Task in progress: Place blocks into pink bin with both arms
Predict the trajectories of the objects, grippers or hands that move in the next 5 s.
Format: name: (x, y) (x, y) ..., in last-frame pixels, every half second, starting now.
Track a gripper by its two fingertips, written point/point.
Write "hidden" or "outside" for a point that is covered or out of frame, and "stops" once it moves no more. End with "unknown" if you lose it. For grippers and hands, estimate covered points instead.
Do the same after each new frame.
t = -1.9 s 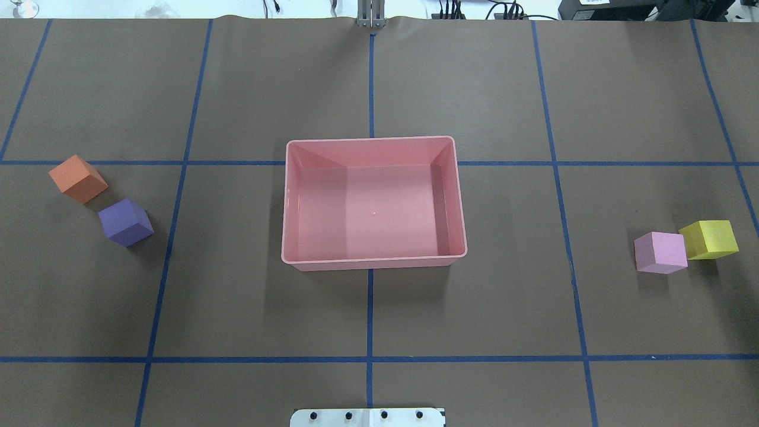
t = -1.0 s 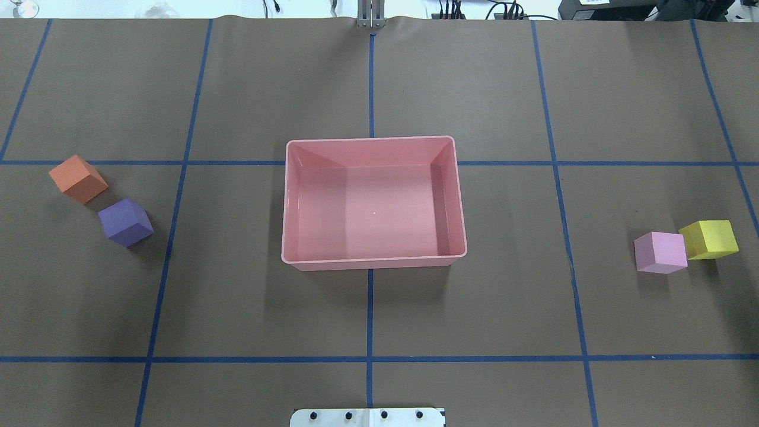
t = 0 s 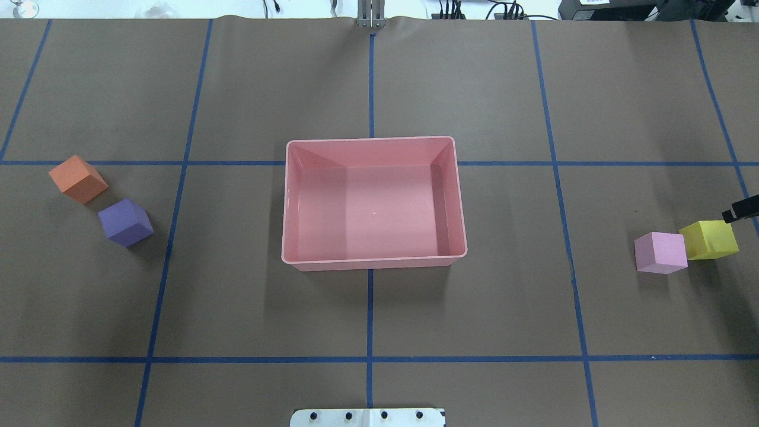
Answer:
yellow block: (709, 240) (709, 240) (709, 240) (709, 240) (712, 237) (711, 218) (635, 177) (556, 149) (462, 184) (411, 207) (404, 217)
robot's left gripper: outside outside outside outside outside outside outside outside (26, 177)/(72, 161) (75, 204)/(120, 184) (88, 223)/(132, 204)
robot's right gripper: (727, 217)/outside (711, 221)/(751, 219) (704, 229)/(744, 226) (698, 237)/(739, 233) (698, 239)/(727, 236) (708, 205)/(735, 206) (648, 140)/(678, 145) (488, 150)/(519, 161) (408, 185)/(438, 195) (396, 199)/(425, 207) (387, 199)/(434, 212)

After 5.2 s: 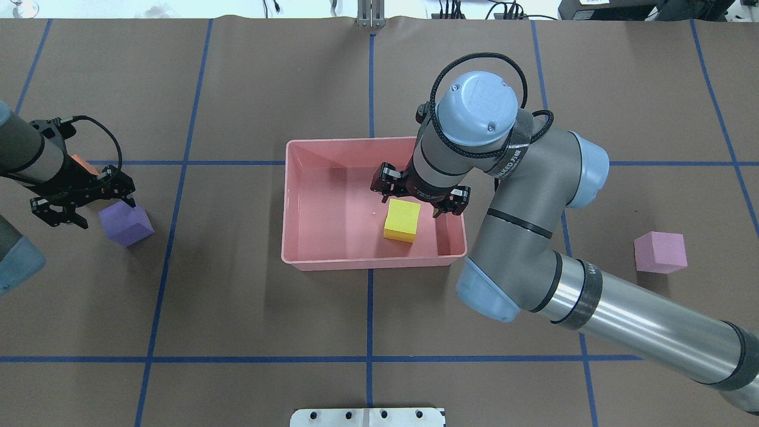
purple block: (126, 223) (126, 223) (173, 197) (230, 176) (301, 180) (332, 207) (338, 220) (339, 225) (334, 230) (328, 227) (328, 227)
pink block: (661, 253) (661, 253) (661, 253) (661, 253) (661, 253) (661, 253) (661, 253) (664, 259) (664, 262) (652, 266) (651, 265)
robot's left gripper: (93, 227)/(138, 208) (105, 230)/(146, 212) (143, 216)/(168, 204) (218, 169)/(246, 154) (288, 180)/(316, 167) (318, 209)/(345, 199) (323, 222)/(350, 212) (324, 226)/(352, 216) (317, 230)/(362, 213) stops
robot's right gripper: (387, 199)/(434, 212) (395, 187)/(442, 201) (471, 158)/(517, 173) (560, 167)/(608, 175) (627, 187)/(678, 189) (655, 213)/(704, 215) (649, 222)/(695, 227) (638, 241)/(682, 245) (640, 244)/(683, 248) (642, 246)/(686, 250) (636, 249)/(681, 258)

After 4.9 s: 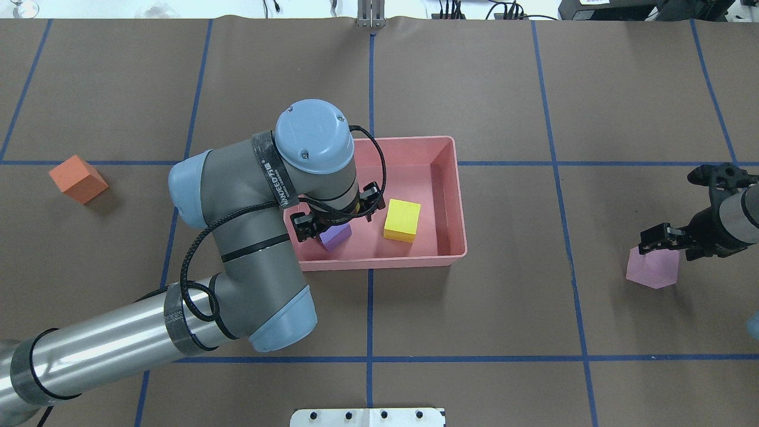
pink block: (652, 266) (643, 264) (568, 231) (456, 180) (374, 171) (350, 171) (349, 178) stops
orange block: (78, 179) (78, 179) (78, 179) (78, 179) (78, 179) (78, 179) (78, 179) (78, 179) (78, 179) (86, 176) (117, 161)
robot's left gripper: (321, 235)/(366, 217) (313, 218)/(360, 200) (198, 183)/(250, 177) (82, 160)/(131, 163) (34, 148)/(79, 152) (34, 150)/(80, 148) (35, 162)/(81, 147) (29, 175)/(74, 157) (46, 185)/(89, 166) (59, 193)/(99, 176) (103, 176)/(130, 163)
robot's right gripper: (639, 249)/(683, 257) (633, 254)/(664, 262) (595, 205)/(619, 214) (453, 151)/(480, 163) (366, 158)/(392, 171) (342, 159)/(366, 172) (335, 147)/(375, 169) (335, 142)/(377, 166) (344, 145)/(385, 169) (347, 142)/(388, 166) (428, 130)/(470, 155)

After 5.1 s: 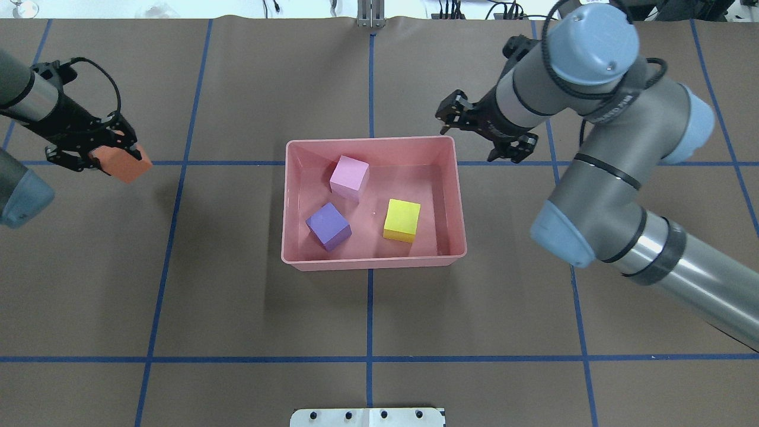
orange block: (121, 159) (235, 143) (360, 200) (367, 225) (369, 239) stops
robot's left gripper: (113, 170)/(139, 157) (236, 151)/(262, 130) (351, 213)/(376, 194) (363, 245)/(388, 229) (352, 250)/(391, 225) (337, 228)/(380, 201) (180, 209)/(230, 198) outside/(45, 167) outside outside outside
robot's right gripper: (443, 131)/(485, 156) (537, 148)/(582, 164) (567, 154)/(613, 166) (568, 156)/(614, 167) (568, 156)/(614, 168) (580, 154)/(626, 165) (653, 156)/(701, 159) (723, 166)/outside outside outside outside

